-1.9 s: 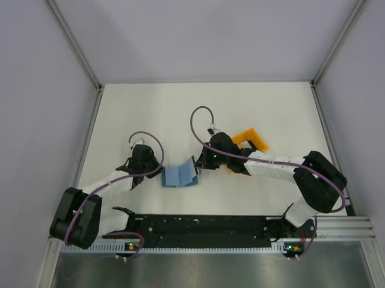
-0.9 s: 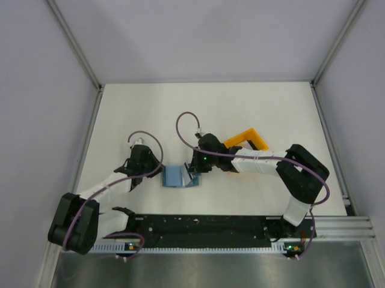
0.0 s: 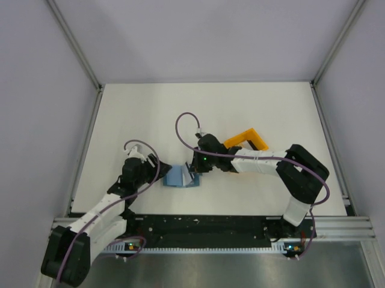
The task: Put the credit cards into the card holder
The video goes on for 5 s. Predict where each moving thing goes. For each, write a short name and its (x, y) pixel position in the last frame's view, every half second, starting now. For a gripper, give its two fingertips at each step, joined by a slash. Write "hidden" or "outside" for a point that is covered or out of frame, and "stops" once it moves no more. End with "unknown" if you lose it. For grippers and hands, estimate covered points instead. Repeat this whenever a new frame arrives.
robot's left gripper: (162, 171)/(170, 166) (168, 172)/(168, 172) stops
robot's right gripper: (190, 171)/(190, 171) (188, 169)/(188, 169) (191, 172)/(191, 172) (190, 171)/(190, 171) (191, 169)/(191, 169) (189, 171)/(189, 171) (188, 170)/(188, 170) (186, 168)/(186, 168) (185, 170)/(185, 170) (185, 173)/(185, 173) (182, 177)/(185, 178)

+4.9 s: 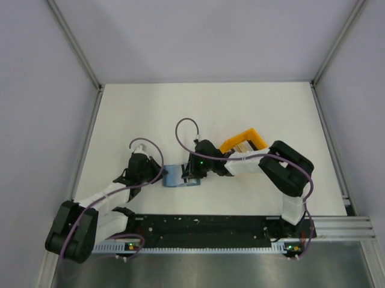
silver card with black stripe: (181, 174) (181, 174) (180, 175) (177, 176) (175, 177) (174, 177) (173, 176) (174, 175) stops
robot's left gripper: (166, 172)/(166, 172) (165, 173)/(165, 173) (164, 173)/(164, 173) (163, 175)/(166, 173) (163, 175)/(166, 174) (163, 175)/(165, 173) (163, 174)/(165, 173) (163, 173)/(164, 173) (164, 173)/(164, 173) (164, 174)/(168, 171) (156, 167)/(166, 162)
robot's right gripper: (183, 177)/(185, 177) (181, 177)/(185, 177) (180, 179)/(184, 179) (178, 182)/(182, 182) (174, 182)/(178, 181) (172, 183)/(176, 183) (172, 183)/(177, 182) (178, 173)/(184, 172) (178, 173)/(184, 172) (180, 174)/(186, 173) (183, 167)/(189, 167)

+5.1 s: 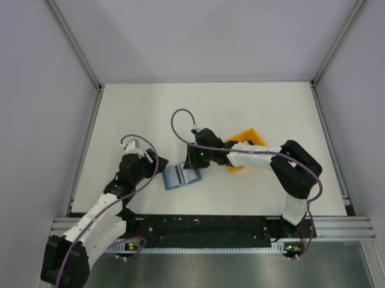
yellow bin: (244, 150) (244, 150) (243, 150) (243, 150) (242, 150) (243, 150) (240, 148) (237, 151) (237, 151) (235, 152) (229, 154)
silver patterned card: hidden hidden hidden (235, 156) (235, 156) (235, 156) (232, 154) (229, 155) (229, 155) (227, 156) (221, 158)
robot's left gripper: (156, 165)/(167, 161) (164, 166)/(174, 162) (166, 161)/(176, 158) (173, 163)/(183, 161) (185, 164)/(193, 163) (189, 168)/(195, 167) (190, 167)/(196, 166) (190, 168)/(196, 167) (190, 168)/(196, 167) (192, 166)/(197, 165) (193, 166)/(198, 165)
robot's right gripper: (185, 167)/(190, 167) (192, 170)/(195, 169) (188, 167)/(194, 166) (190, 152)/(196, 152) (234, 148)/(239, 149) (237, 154)/(249, 152) (235, 152)/(243, 149) (232, 152)/(233, 152) (229, 151)/(235, 150) (227, 154)/(234, 153) (219, 156)/(223, 156)

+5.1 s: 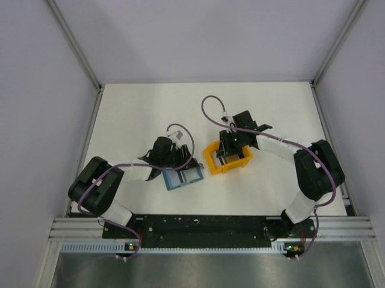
yellow bin: (228, 155) (226, 156) (225, 156) (225, 156) (224, 157) (223, 157) (222, 156) (221, 154) stops
silver patterned card: (219, 158) (217, 158) (216, 159) (216, 159) (215, 159) (214, 159) (213, 156) (213, 151) (213, 146) (206, 146) (191, 163)
robot's left gripper: (193, 166)/(199, 165) (195, 165)/(201, 164) (195, 165)/(201, 164) (195, 165)/(201, 164) (196, 165)/(201, 163) (196, 164)/(201, 163) (196, 164)/(202, 163) (196, 164)/(201, 163) (193, 161)/(199, 160) (185, 157)/(193, 156) (153, 167)/(165, 162)
robot's right gripper: (218, 156)/(222, 156) (208, 158)/(212, 157) (206, 159)/(211, 159) (206, 162)/(212, 161) (204, 163)/(210, 162) (205, 162)/(209, 162) (207, 159)/(209, 159) (214, 154)/(214, 154) (217, 146)/(217, 146) (208, 147)/(208, 147) (190, 169)/(190, 169)

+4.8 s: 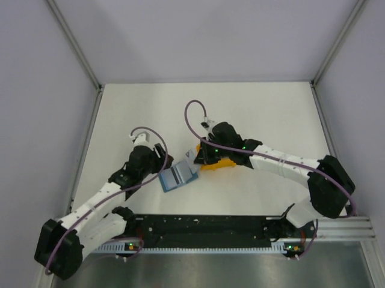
silver patterned card: (192, 161) (187, 166) (187, 169) (188, 170) (188, 170) (188, 170) (188, 170) (188, 170) (189, 169) (188, 160) (176, 167)
robot's left gripper: (161, 162)/(172, 158) (151, 178)/(162, 173) (159, 180)/(169, 176) (163, 180)/(169, 178) (166, 176)/(171, 174) (168, 175)/(169, 174) (169, 174)/(169, 174) (169, 173)/(170, 172) (172, 175)/(172, 175) (168, 173)/(168, 173) (170, 173)/(170, 173)
robot's right gripper: (195, 161)/(195, 161) (185, 170)/(185, 170) (190, 168)/(190, 168) (190, 170)/(190, 170) (189, 170)/(189, 170) (189, 170)/(189, 170) (189, 170)/(189, 170) (190, 170)/(190, 170) (190, 170)/(190, 170) (191, 160)/(191, 160) (177, 169)/(177, 169)

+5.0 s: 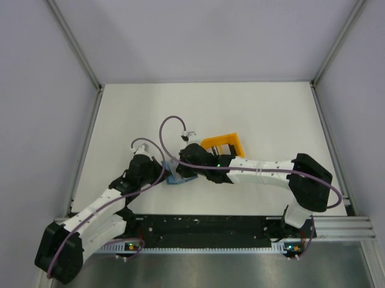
silver patterned card: (176, 167) (175, 166) hidden hidden (179, 168) (182, 166) (185, 163) stops
robot's left gripper: (170, 173)/(170, 173) (169, 173)/(169, 173) (169, 173)/(169, 173) (167, 173)/(167, 173) (159, 178)/(167, 173) (162, 175)/(162, 175) (165, 170)/(165, 170) (167, 169)/(167, 169) (166, 169)/(167, 169) stops
robot's right gripper: (177, 169)/(177, 169) (176, 169)/(176, 169) (177, 170)/(177, 170) (185, 165)/(185, 165) (181, 170)/(181, 170) (184, 168)/(184, 168) (185, 169)/(185, 169) (187, 165)/(187, 165) (187, 164)/(187, 164) stops

